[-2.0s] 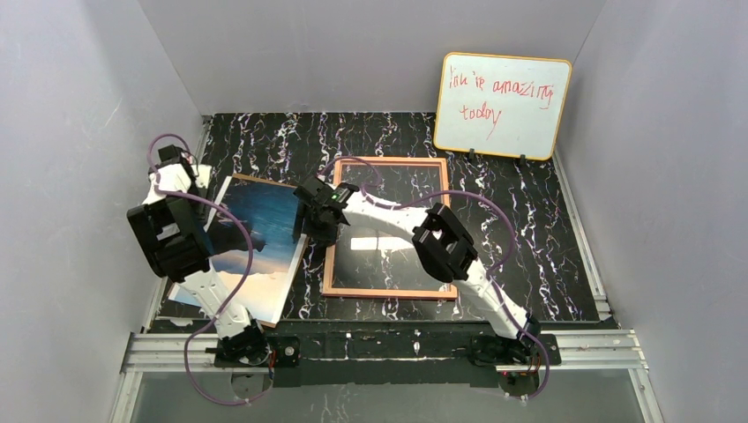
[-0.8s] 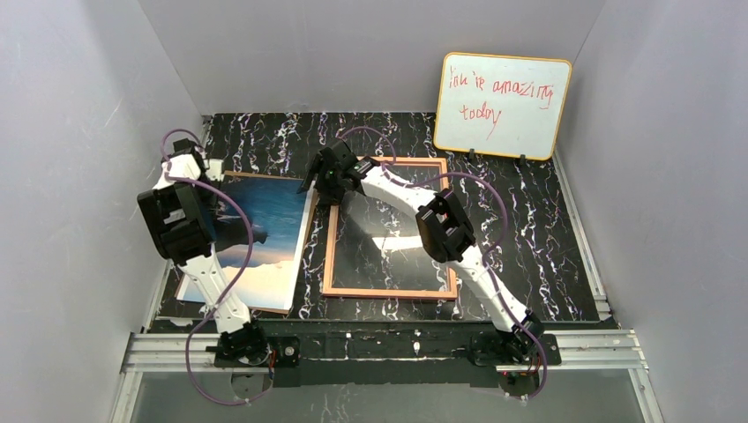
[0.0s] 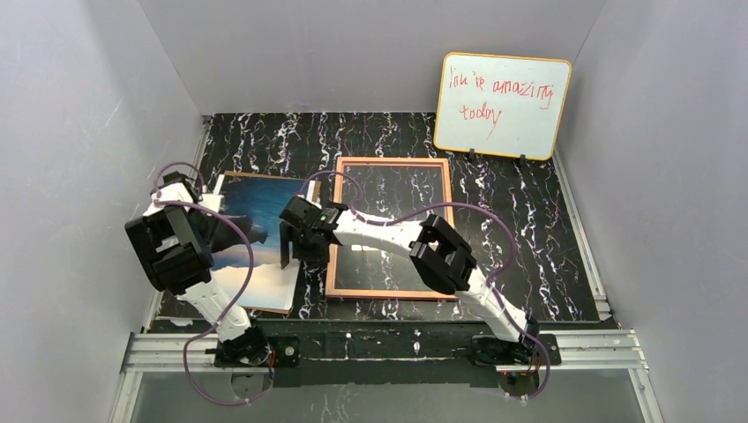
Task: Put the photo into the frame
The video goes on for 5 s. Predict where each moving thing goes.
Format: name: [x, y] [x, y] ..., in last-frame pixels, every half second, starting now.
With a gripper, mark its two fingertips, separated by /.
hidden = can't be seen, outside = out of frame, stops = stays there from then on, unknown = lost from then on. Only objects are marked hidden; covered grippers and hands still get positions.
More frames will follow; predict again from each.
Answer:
sky photo print: [250, 238] [250, 238] [250, 238] [250, 238] [250, 237] [250, 237] [250, 237] [250, 237] [248, 237] [262, 213] [380, 86]
right gripper: [284, 266]/[311, 270] [289, 275]/[314, 279] [286, 278]/[309, 283] [292, 279]/[303, 285] [285, 272]/[293, 276] [289, 278]/[297, 282] [290, 279]/[298, 283] [287, 279]/[294, 283] [287, 276]/[294, 280] [298, 250]/[304, 253] [367, 150]/[374, 152]

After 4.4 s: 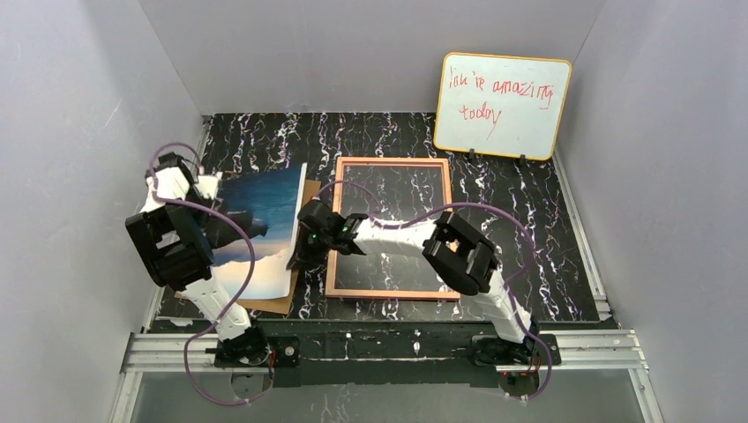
sky photo print: [245, 233] [373, 83] [408, 119] [383, 163] [342, 212] [374, 229] [388, 226] [394, 224] [399, 224] [401, 224] [394, 224]
left gripper: [215, 229]/[196, 227] [220, 227]/[198, 223] [225, 232]/[201, 227] [228, 236]/[203, 231] [229, 239]/[205, 233] stops
right gripper: [289, 266]/[294, 269] [363, 142]/[370, 146] [378, 202]/[385, 199] [350, 230]/[357, 228] [329, 255]/[336, 254] [351, 271]/[358, 269] [349, 266]/[356, 265] [346, 258]/[353, 257] [347, 253]/[354, 253] [351, 253]/[358, 253] [333, 240]/[363, 253]

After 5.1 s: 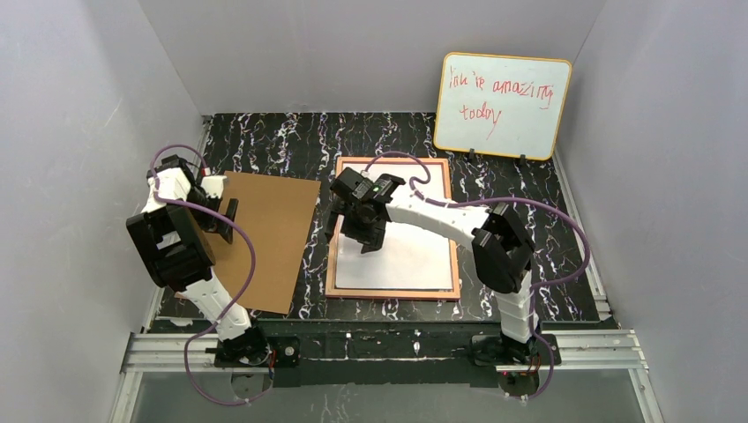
brown backing board: [254, 237] [254, 237] [254, 237] [255, 238] [254, 237] [246, 232] [256, 230] [274, 221] [285, 190] [289, 169] [279, 177]
left gripper: [231, 243]/[207, 236] [212, 226]/[197, 223] [205, 220]/[193, 218] [207, 224]/[196, 221] [211, 226]/[199, 223] [215, 229]/[204, 226] [225, 240]/[215, 235] [239, 247]/[229, 241] [255, 240]/[248, 240] [268, 236]/[262, 240] [270, 241]/[264, 246]
right gripper: [328, 237]/[363, 252] [301, 241]/[334, 251] [286, 242]/[318, 249] [284, 240]/[316, 249] [280, 235]/[309, 246] [265, 224]/[287, 234] [272, 226]/[288, 232] [291, 221]/[299, 225] [299, 190]/[307, 194] [302, 169]/[311, 172] [292, 175]/[301, 179]

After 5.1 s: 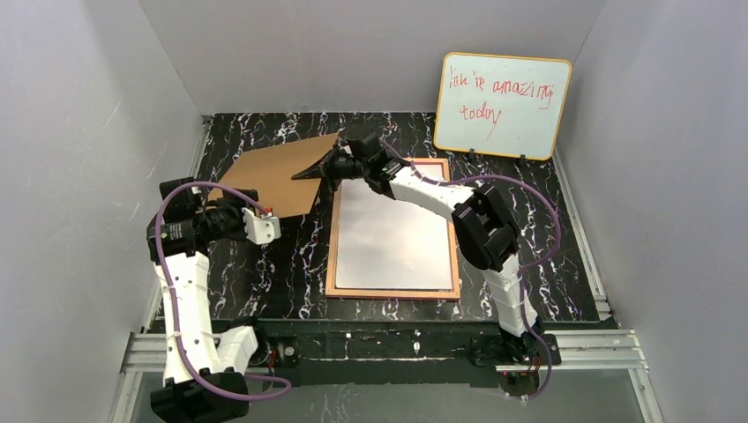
brown backing board: [277, 178] [289, 180] [290, 177] [302, 152] [313, 152] [317, 177] [317, 179] [324, 181] [328, 178] [332, 178] [343, 198]
left gripper: [270, 242]/[264, 247] [270, 233]/[264, 237] [271, 216]/[266, 224] [268, 171]/[268, 182] [268, 161]/[270, 171] [272, 179]/[272, 190] [275, 182]/[275, 192] [275, 177]/[274, 190] [265, 149]/[261, 171] [255, 123]/[247, 155] [243, 122]/[237, 159]
right gripper: [291, 176]/[299, 180] [304, 178]/[311, 181] [304, 171]/[314, 180] [329, 142]/[342, 153] [363, 134]/[368, 156] [378, 149]/[374, 186] [361, 152]/[360, 184] [355, 160]/[357, 177] [359, 155]/[363, 166] [365, 153]/[370, 158] [379, 171]/[385, 175]

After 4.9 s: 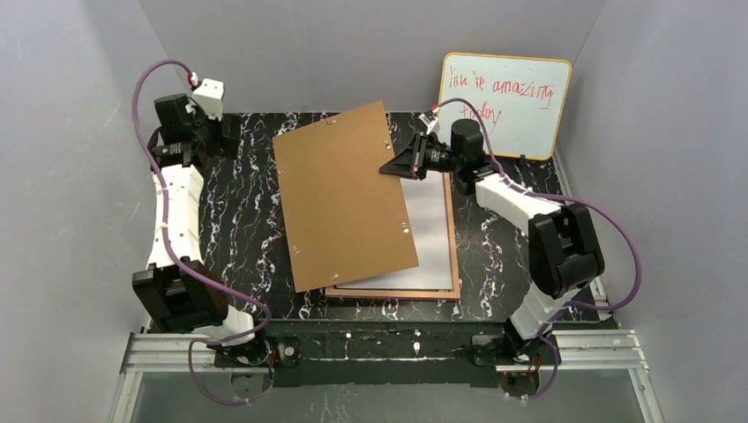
sky photo print: [393, 224] [393, 224] [393, 224] [393, 224] [393, 224] [393, 224] [393, 224] [393, 224] [392, 225] [365, 239] [358, 241]
brown backing board: [344, 196] [338, 208] [329, 213] [324, 210] [330, 208] [368, 195] [411, 194] [424, 200] [424, 206] [405, 217] [382, 230]
wooden picture frame: [393, 226] [393, 226] [393, 226] [393, 226] [393, 226] [393, 226] [393, 226] [393, 226] [392, 227] [365, 240] [358, 242]
left gripper: [242, 120]/[236, 157] [249, 135]/[242, 173] [256, 144]/[249, 180] [260, 149]/[252, 184] [268, 157]/[256, 191] [284, 162]/[278, 195] [324, 177]/[321, 209] [339, 189]/[339, 217] [338, 190]/[337, 217] [316, 193]/[313, 218] [296, 183]/[299, 208]
right gripper: [379, 169]/[385, 174] [380, 179]/[386, 183] [372, 182]/[378, 187] [367, 182]/[373, 187] [372, 182]/[378, 187] [413, 178]/[419, 183] [463, 179]/[469, 185] [477, 186]/[483, 192] [475, 189]/[481, 195] [447, 197]/[453, 202] [422, 208]/[427, 213]

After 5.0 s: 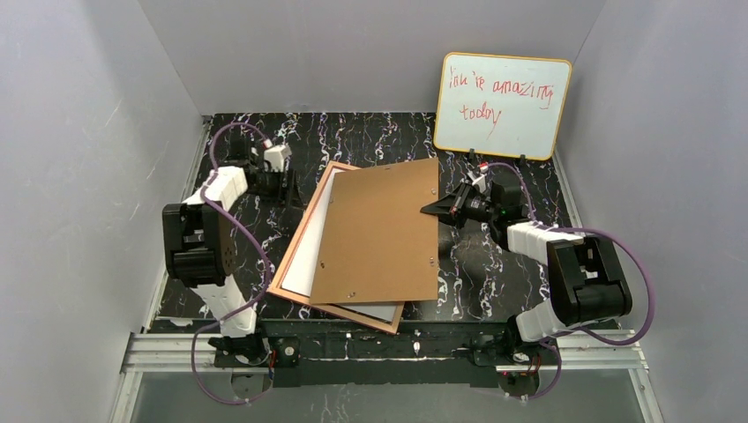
sky photo print: [358, 241] [358, 240] [358, 240] [361, 237] [364, 232] [364, 228] [362, 226] hidden hidden hidden hidden
brown backing board: [380, 231] [375, 231] [371, 228] [370, 225] [365, 223] stops
wooden picture frame: [358, 242] [358, 242] [358, 241] [361, 238] [364, 233] [364, 229] stops
left gripper: [294, 182]/[298, 207] [278, 193]/[278, 216] [283, 220]/[278, 243] [288, 235]/[285, 260] [294, 247]/[290, 273] [294, 251]/[292, 277] [295, 254]/[294, 279] [294, 245]/[294, 270] [291, 231]/[292, 256] [289, 221]/[291, 245] [289, 219]/[293, 242]
right gripper: [420, 209]/[425, 214] [416, 210]/[422, 215] [411, 207]/[417, 212] [409, 205]/[415, 210] [404, 203]/[410, 208] [400, 200]/[406, 205] [393, 196]/[400, 201] [389, 195]/[403, 201] [391, 196]/[414, 205] [392, 194]/[420, 206] [394, 187]/[418, 203]

